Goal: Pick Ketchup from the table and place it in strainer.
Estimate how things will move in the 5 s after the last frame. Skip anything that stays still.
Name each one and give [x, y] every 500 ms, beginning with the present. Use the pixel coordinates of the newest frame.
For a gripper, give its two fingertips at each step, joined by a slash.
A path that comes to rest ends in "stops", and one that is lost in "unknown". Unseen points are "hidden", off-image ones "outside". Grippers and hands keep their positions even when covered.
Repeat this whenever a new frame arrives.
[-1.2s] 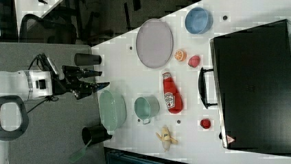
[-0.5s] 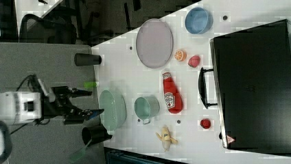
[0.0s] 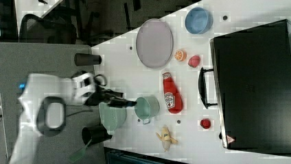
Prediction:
red ketchup bottle: [172, 93] [172, 93] [172, 93] [172, 92] [163, 91] [138, 89] [110, 90] [89, 100] [94, 115] [105, 116] [112, 115]
black two-finger gripper: [136, 103]/[123, 95] [153, 97]/[144, 93] [164, 95]/[158, 93] [173, 96]/[167, 94] [170, 96]/[164, 95] [146, 94]/[139, 93] [118, 96]/[112, 96] [96, 106]/[91, 106] [99, 121]/[94, 120] [101, 119]/[94, 115] [104, 117]/[95, 108]

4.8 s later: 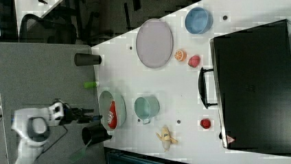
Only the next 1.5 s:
black two-finger gripper: [102, 117]/[94, 111] [106, 116]/[97, 105] [110, 116]/[101, 99] [113, 115]/[105, 93]

